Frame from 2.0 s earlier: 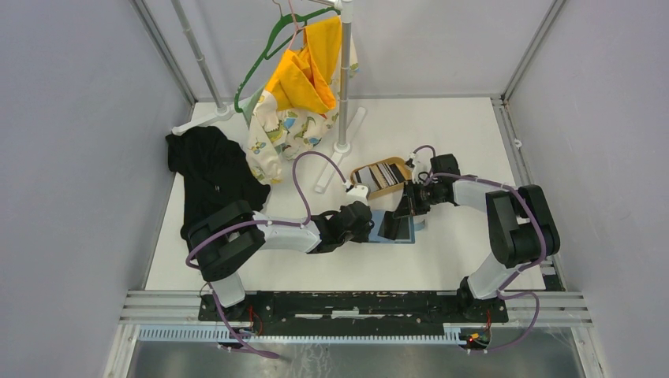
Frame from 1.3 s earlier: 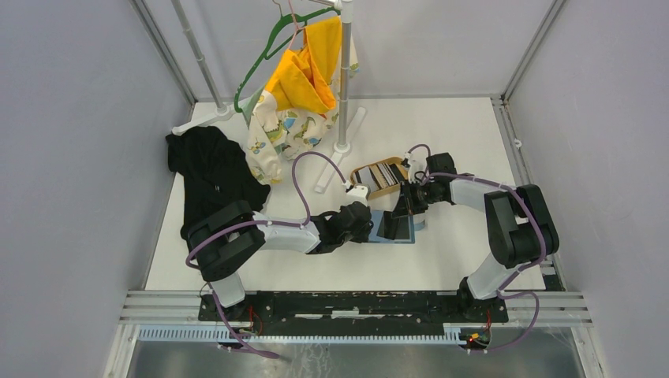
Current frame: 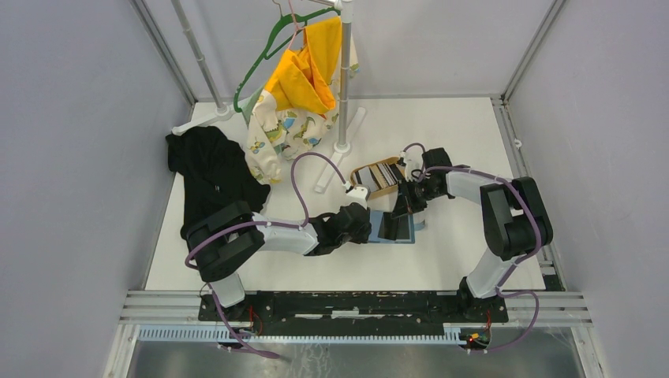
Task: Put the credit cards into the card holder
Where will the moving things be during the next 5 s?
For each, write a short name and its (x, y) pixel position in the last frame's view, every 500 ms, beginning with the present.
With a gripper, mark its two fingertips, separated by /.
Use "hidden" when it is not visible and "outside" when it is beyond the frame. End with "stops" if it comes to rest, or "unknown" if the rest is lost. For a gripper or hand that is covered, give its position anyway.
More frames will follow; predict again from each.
robot's left gripper: (364, 229)/(370, 230) (364, 229)/(370, 230) (364, 229)/(370, 230) (362, 230)/(370, 233) (392, 231)/(397, 233) (403, 226)/(405, 227) (395, 223)/(402, 224) (388, 223)/(397, 224) (389, 225)/(398, 228) (361, 208)/(375, 211) (358, 208)/(374, 210)
robot's right gripper: (393, 217)/(394, 216) (393, 217)/(394, 216) (390, 217)/(392, 216) (386, 216)/(388, 216) (385, 217)/(388, 216) (385, 217)/(388, 215) (384, 217)/(388, 215) (387, 216)/(394, 213) (398, 213)/(405, 209) (403, 211)/(410, 180) (400, 232)/(401, 200)

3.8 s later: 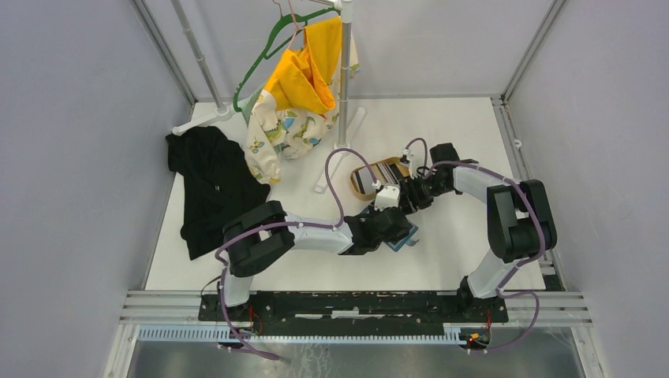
blue card holder: (388, 227) (392, 228) (395, 229) (399, 231) (403, 232) stops
robot's left gripper: (386, 224)/(395, 226) (375, 217)/(388, 221) (351, 206)/(370, 208) (364, 215)/(375, 216) (374, 242)/(385, 245) (373, 229)/(382, 231) (379, 232)/(386, 234) (383, 232)/(390, 234) (383, 232)/(392, 233) (390, 234)/(398, 235) (399, 233)/(407, 234)
robot's right gripper: (396, 214)/(403, 211) (405, 197)/(410, 186) (400, 231)/(401, 198) (400, 233)/(401, 201) (409, 234)/(410, 206) (410, 234)/(410, 231) (408, 235)/(408, 233) (405, 237)/(405, 235) (405, 237)/(404, 235) (405, 237)/(405, 235) (414, 229)/(414, 221)

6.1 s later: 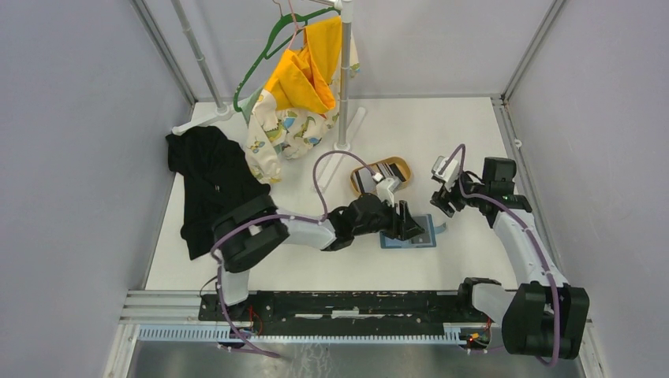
oval wooden tray of cards: (380, 178) (380, 178) (380, 178) (380, 180) (380, 180) (375, 184) (373, 185) stops
robot's left gripper: (411, 226)/(423, 230) (349, 174)/(373, 180) (340, 185)/(360, 188) stops
robot's right gripper: (430, 201)/(441, 182) (400, 178)/(410, 153) (381, 165)/(394, 153) (379, 172)/(393, 165) (375, 172)/(387, 169) (369, 172)/(378, 171) (365, 174)/(372, 173) (362, 175)/(369, 174) (359, 179)/(364, 178) (360, 182)/(364, 182) (360, 186)/(366, 185)

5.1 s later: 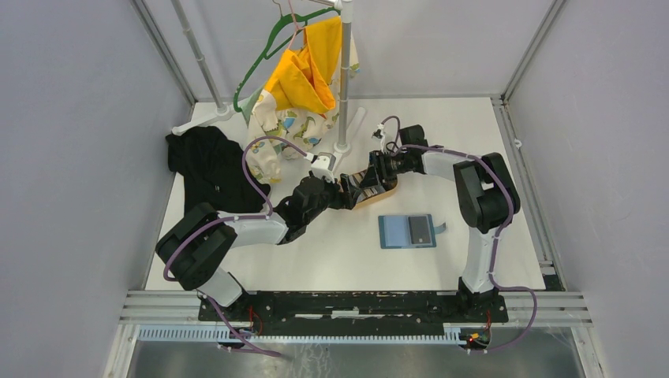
black credit card: (386, 182) (386, 182) (386, 181) (386, 180) (386, 178) (386, 175) (384, 176) (377, 175) (375, 186) (383, 212) (385, 230)
robot's left gripper: (341, 186)/(360, 190) (341, 186)/(360, 190) (341, 186)/(360, 190) (341, 186)/(360, 190) (340, 186)/(360, 190) (336, 180)/(359, 185) (344, 196)/(361, 198) (350, 199)/(363, 199) (328, 193)/(335, 206) (323, 216)/(328, 238) (334, 228)/(338, 253)
robot's right gripper: (359, 187)/(366, 186) (360, 188)/(365, 187) (362, 185)/(367, 184) (369, 181)/(372, 181) (377, 180)/(377, 180) (388, 172)/(388, 172) (384, 175)/(384, 175) (380, 177)/(380, 177) (370, 180)/(370, 180) (384, 215)/(384, 215) (387, 230)/(387, 230)

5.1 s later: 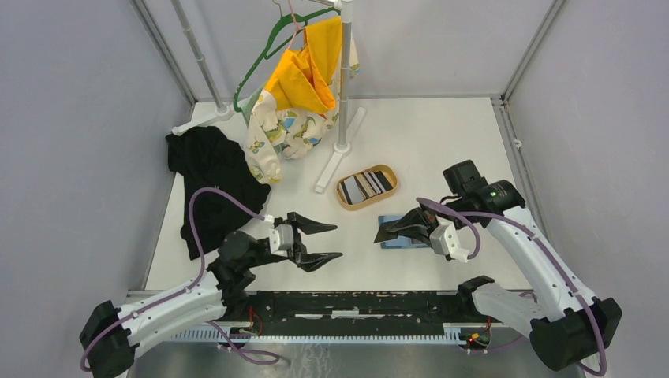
blue card holder: (407, 231) (407, 231) (407, 231) (407, 231) (407, 231) (407, 231) (407, 231) (400, 239) (393, 248) stops
black credit card: (419, 230) (419, 230) (419, 230) (419, 230) (419, 230) (419, 230) (419, 230) (412, 236) (404, 243) stops
black credit card: (386, 233) (381, 198) (373, 208) (371, 210) (370, 210) (371, 216) (372, 225) (373, 232) (373, 238) (376, 246) (379, 253)
robot's left gripper: (338, 227)/(342, 251) (343, 200)/(356, 221) (359, 188)/(369, 204) (358, 192)/(365, 202) (364, 206)/(365, 207) (360, 205)/(360, 205) (365, 219)/(365, 219) (373, 224)/(373, 224) (370, 231)/(370, 231) (371, 243)/(371, 243) (373, 250)/(373, 250)
robot's right gripper: (386, 230)/(386, 230) (381, 191)/(381, 191) (370, 204)/(370, 204) (368, 208)/(368, 208) (368, 209)/(368, 209) (378, 200)/(381, 178) (423, 226)/(432, 207) (423, 228)/(432, 212) (405, 232)/(409, 220) (401, 231)/(405, 213) (407, 231)/(412, 213)

